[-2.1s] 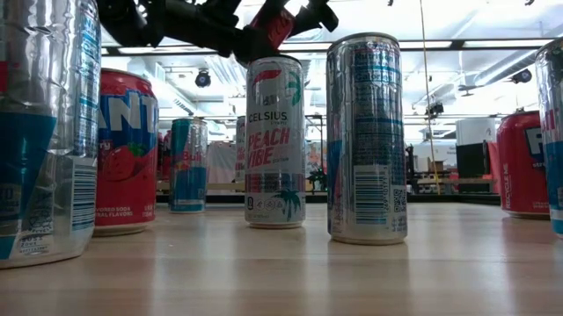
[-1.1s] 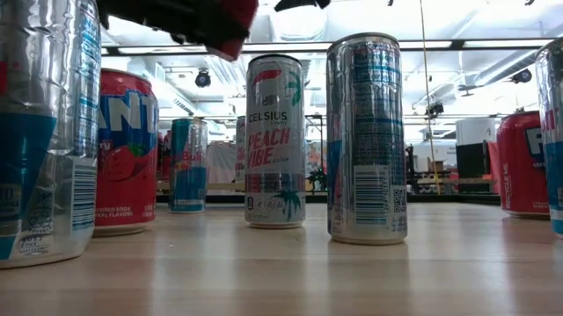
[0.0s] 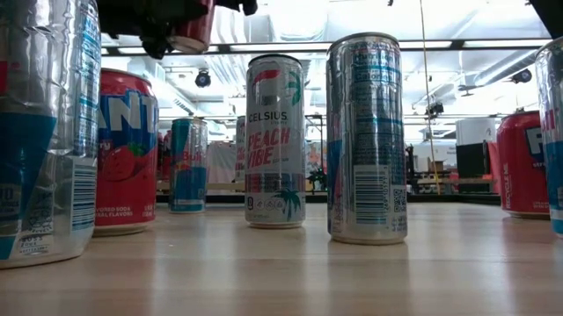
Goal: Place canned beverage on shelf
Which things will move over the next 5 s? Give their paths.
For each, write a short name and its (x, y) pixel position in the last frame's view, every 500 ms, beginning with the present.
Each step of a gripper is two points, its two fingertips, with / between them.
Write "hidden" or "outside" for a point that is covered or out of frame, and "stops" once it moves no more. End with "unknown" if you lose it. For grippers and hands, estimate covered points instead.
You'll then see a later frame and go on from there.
red soda can: (194, 17) (195, 15) (199, 26) (193, 53) (187, 108) (192, 126) (198, 144) (200, 149) stops
robot's left gripper: (207, 30)/(206, 11) (208, 27)/(207, 5) (183, 14)/outside (149, 1)/outside (142, 7)/outside (138, 10)/outside (138, 10)/outside (138, 12)/(145, 1) (143, 17)/(149, 8) (167, 35)/(168, 25) (190, 51)/(190, 51)
robot's right gripper: outside outside outside (181, 15)/(197, 31) (171, 85)/(189, 95) (179, 115)/(198, 122) (180, 123)/(200, 130) (180, 129)/(203, 137) (185, 104)/(207, 113) (229, 21)/(243, 34) (264, 3)/(273, 21)

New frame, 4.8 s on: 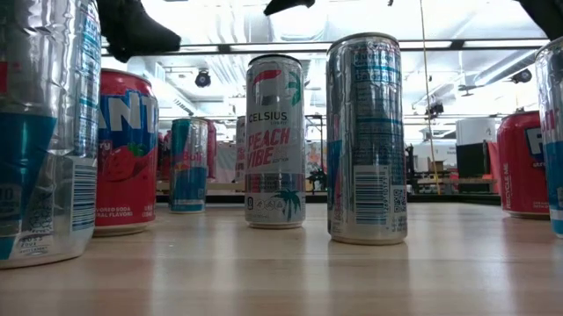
red soda can: (201, 149) (201, 149) (201, 149) (201, 149) (201, 149) (197, 149) (196, 148) (189, 147) stops
robot's left gripper: (180, 49)/(181, 44) (198, 66)/(198, 66) (204, 96)/(204, 96) (205, 109)/(205, 109) (199, 118)/(199, 118) (192, 117)/(192, 117) (190, 111)/(190, 111) (177, 120)/(177, 120) (175, 117)/(175, 117) (180, 106)/(180, 106) (191, 118)/(191, 118)
robot's right gripper: outside/(265, 15) (274, 6)/(280, 25) (283, 5)/(288, 25) (282, 20)/(287, 37) (273, 34)/(280, 50) (273, 34)/(280, 50) (272, 34)/(280, 50) (272, 34)/(281, 50) (272, 34)/(281, 50) (271, 41)/(279, 57) (266, 49)/(275, 63)

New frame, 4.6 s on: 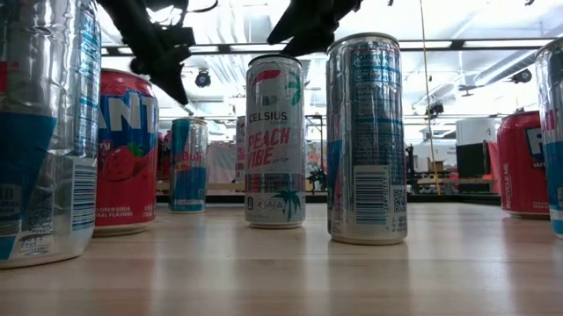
red soda can: (187, 147) (184, 147) (181, 147) (179, 147) (179, 147) (179, 147) (178, 147) (177, 147) stops
robot's left gripper: (185, 103)/(185, 103) (189, 119)/(189, 119) (175, 117)/(175, 117) (181, 108)/(181, 108) (181, 102)/(181, 102) (183, 100)/(183, 100) (179, 113)/(179, 113) (175, 118)/(175, 118) (173, 118)/(173, 118) (172, 116)/(172, 116) (174, 102)/(174, 102)
robot's right gripper: (269, 45)/(278, 60) (266, 49)/(275, 63) (266, 51)/(275, 65) (265, 49)/(273, 64) (222, 56)/(237, 67) (203, 70)/(216, 76) (191, 97)/(191, 97) (187, 108)/(187, 108) (188, 115)/(189, 115) (191, 119)/(191, 119) (200, 120)/(200, 120)

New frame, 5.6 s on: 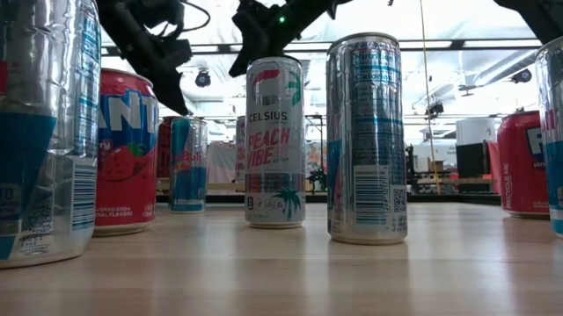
red soda can: (173, 147) (166, 147) (159, 147) (149, 148) stops
robot's left gripper: (184, 115)/(184, 115) (177, 121)/(177, 121) (162, 122)/(162, 122) (154, 120)/(154, 120) (154, 107)/(154, 107) (150, 93)/(150, 93) (159, 84)/(159, 84) (169, 106)/(169, 106) (160, 115)/(160, 115) (154, 118)/(154, 118) (149, 117)/(149, 117)
robot's right gripper: (230, 74)/(230, 74) (225, 68)/(225, 68) (224, 68)/(224, 68) (224, 67)/(224, 68) (224, 68)/(224, 68) (235, 73)/(235, 74) (272, 35)/(272, 35) (306, 7)/(306, 7) (307, 11)/(307, 11) (308, 22)/(308, 23) (307, 21)/(307, 22)

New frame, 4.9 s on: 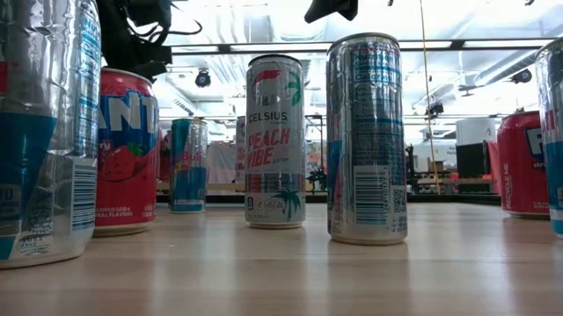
robot's left gripper: (149, 118)/(149, 118) (168, 113)/(168, 113) (167, 127)/(167, 127) (159, 125)/(159, 125) (151, 127)/(151, 127) (134, 109)/(134, 109) (128, 113)/(128, 113) (119, 117)/(119, 117) (126, 111)/(126, 111) (138, 115)/(138, 115) (139, 121)/(139, 121)

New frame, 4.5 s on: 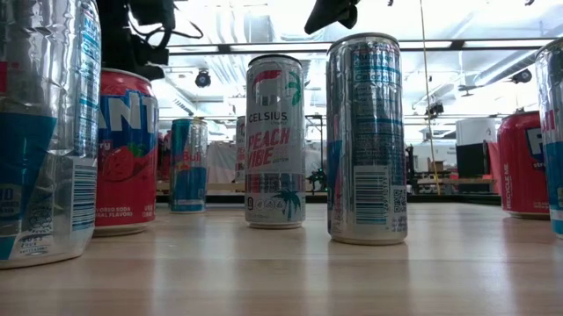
robot's left gripper: (138, 115)/(138, 115) (139, 121)/(139, 121) (138, 121)/(138, 121) (136, 117)/(136, 117) (117, 104)/(117, 104) (114, 110)/(114, 110) (114, 114)/(114, 114) (116, 119)/(116, 119) (140, 99)/(140, 99) (189, 26)/(189, 26) (196, 11)/(196, 11)
robot's right gripper: (307, 32)/(307, 32) (307, 32)/(307, 32) (307, 32)/(307, 32) (307, 32)/(307, 32) (307, 32)/(307, 32) (308, 33)/(308, 33) (311, 42)/(311, 43) (313, 47)/(313, 47) (313, 41)/(313, 41) (317, 17)/(317, 18) (294, 14)/(294, 14)

